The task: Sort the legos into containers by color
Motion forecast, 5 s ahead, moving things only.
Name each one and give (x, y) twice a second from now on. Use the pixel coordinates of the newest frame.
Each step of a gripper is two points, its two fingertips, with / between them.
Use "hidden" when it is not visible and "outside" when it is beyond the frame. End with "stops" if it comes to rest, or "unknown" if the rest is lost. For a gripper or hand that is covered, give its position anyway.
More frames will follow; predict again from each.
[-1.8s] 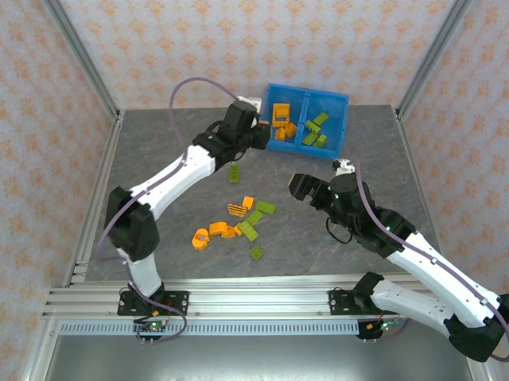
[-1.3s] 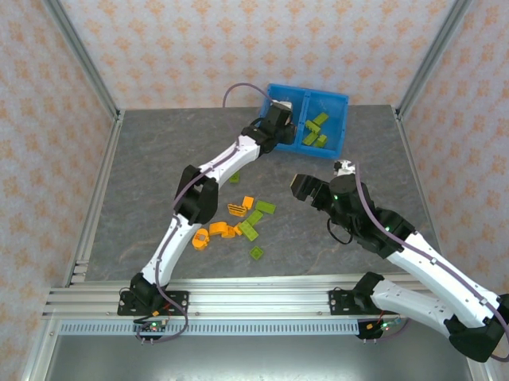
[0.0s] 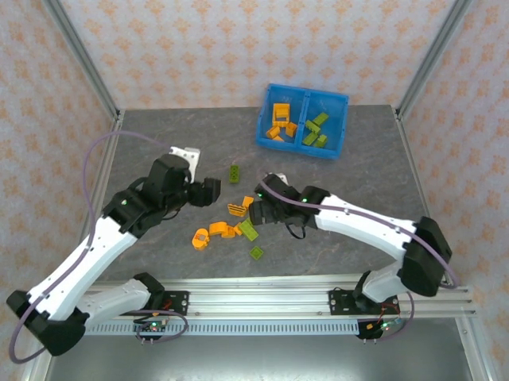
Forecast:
long green lego brick: hidden hidden hidden hidden hidden (274, 186) hidden hidden hidden (324, 133) (324, 133)
robot's left gripper: (193, 177)/(217, 182) (190, 202)/(216, 218) (189, 203)/(215, 220) (186, 201)/(213, 218) (185, 201)/(212, 217) (193, 204)/(218, 222) (197, 205)/(219, 225) (194, 202)/(218, 221) (183, 197)/(209, 213) (169, 192)/(198, 205) (168, 192)/(198, 205)
robot's right gripper: (257, 212)/(286, 207) (264, 220)/(286, 204) (265, 221)/(279, 208) (265, 222)/(278, 208) (265, 217)/(273, 209) (271, 208)/(277, 204) (310, 131)/(318, 133) (315, 118)/(327, 122) (304, 137)/(321, 142) (236, 167)/(261, 170) (228, 176)/(243, 175)

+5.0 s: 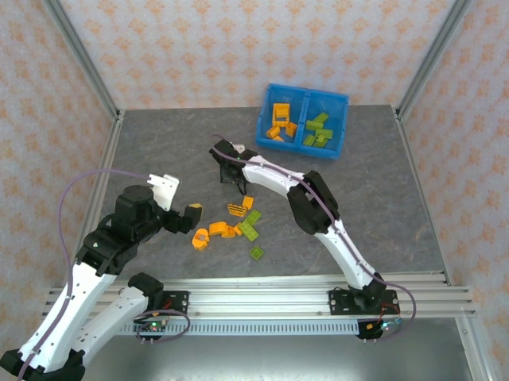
robot's left gripper: (168, 192)/(198, 205) (187, 198)/(211, 215) (192, 199)/(214, 218) (191, 199)/(214, 219) (189, 199)/(212, 218) (177, 190)/(207, 193) (213, 210)/(241, 210) (229, 211)/(248, 203) (230, 213)/(241, 206) (232, 206)/(235, 205) (257, 136)/(261, 135)
robot's right gripper: (228, 176)/(243, 175) (243, 181)/(252, 180) (292, 127)/(301, 129) (322, 117)/(331, 120) (320, 119)/(334, 124) (298, 154)/(321, 161) (285, 196)/(308, 201) (286, 197)/(311, 202) (288, 197)/(313, 202) (285, 198)/(308, 203) (293, 183)/(315, 189)

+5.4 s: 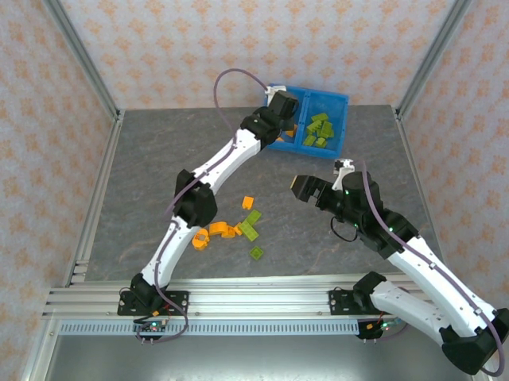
small square orange lego: (248, 202) (248, 202) (248, 202) (248, 202) hidden hidden hidden hidden (283, 136) stops
robot's left gripper: (277, 113)/(281, 113) (270, 118)/(283, 117) (247, 123)/(260, 125) (240, 190)/(257, 196) (242, 201)/(256, 205) (246, 192)/(254, 195) (274, 117)/(282, 119) (276, 123)/(287, 126) (266, 118)/(281, 121) (199, 166)/(223, 172) (182, 200)/(210, 216)
robot's right gripper: (296, 180)/(319, 188) (296, 179)/(319, 186) (294, 179)/(318, 187) (291, 180)/(315, 188) (292, 180)/(316, 188) (291, 181)/(315, 189) (295, 177)/(318, 184) (296, 177)/(319, 184) (295, 185)/(319, 191) (251, 232)/(276, 220) (246, 240)/(257, 232)

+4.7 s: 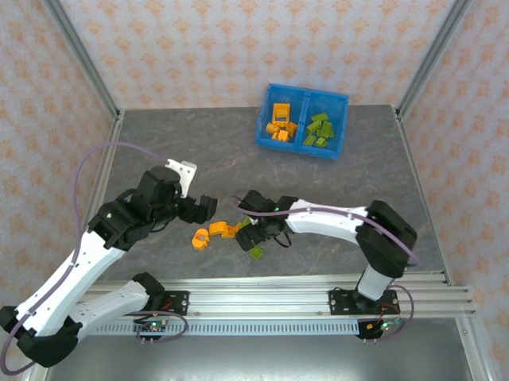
long green lego brick: (248, 230) (248, 230) hidden hidden (311, 130) (313, 134) stops
robot's left gripper: (184, 188)/(213, 199) (186, 207)/(212, 225) (198, 214)/(217, 239) (196, 212)/(215, 238) (192, 209)/(213, 234) (190, 209)/(212, 233) (184, 206)/(208, 228) (179, 204)/(205, 225) (181, 204)/(206, 226) (182, 205)/(207, 227) (186, 208)/(208, 233)
robot's right gripper: (246, 241)/(267, 227) (245, 238)/(254, 232) (260, 186)/(267, 185) (307, 131)/(315, 134) (315, 127)/(322, 130) (313, 122)/(324, 127) (307, 152)/(320, 159) (264, 204)/(285, 211) (246, 213)/(266, 218) (255, 218)/(265, 221) (271, 195)/(278, 198)

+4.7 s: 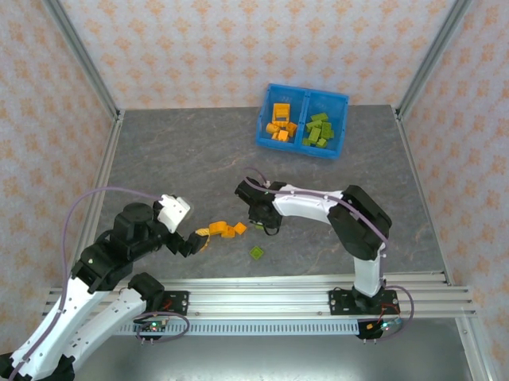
long green lego brick: (260, 221) hidden hidden hidden (322, 125) (322, 125) (322, 125) (322, 125) (322, 125) hidden hidden
robot's left gripper: (184, 206)/(207, 229) (186, 208)/(208, 233) (185, 207)/(208, 232) (185, 207)/(207, 232) (184, 207)/(207, 232) (204, 215)/(220, 242) (201, 213)/(219, 238) (200, 212)/(218, 238) (202, 215)/(218, 242) (198, 213)/(215, 241) (189, 205)/(212, 228)
robot's right gripper: (259, 219)/(267, 221) (287, 168)/(294, 171) (323, 119)/(328, 123) (320, 117)/(333, 125) (297, 171)/(323, 184) (260, 239)/(287, 246) (249, 253)/(274, 258) (262, 256)/(274, 258) (266, 212)/(275, 214) (308, 123)/(315, 127) (317, 115)/(328, 122)

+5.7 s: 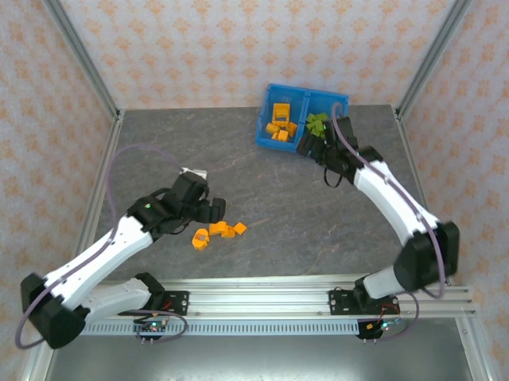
rounded orange printed lego: (200, 239) (200, 239) hidden hidden hidden hidden hidden hidden (267, 132) stops
robot's left gripper: (189, 200)/(218, 205) (186, 234)/(212, 233) (199, 237)/(211, 237) (212, 206)/(224, 205) (271, 127)/(283, 128) (276, 121)/(288, 123) (273, 101)/(294, 103) (215, 145)/(240, 146) (177, 201)/(203, 199) (177, 203)/(203, 201) (177, 206)/(202, 204)
robot's right gripper: (305, 146)/(328, 157) (306, 171)/(330, 183) (297, 176)/(320, 187) (291, 191)/(313, 197) (300, 183)/(322, 190) (300, 184)/(322, 190) (300, 184)/(322, 191) (275, 209)/(299, 208) (244, 239)/(262, 224) (237, 239)/(249, 226) (241, 232)/(247, 226)

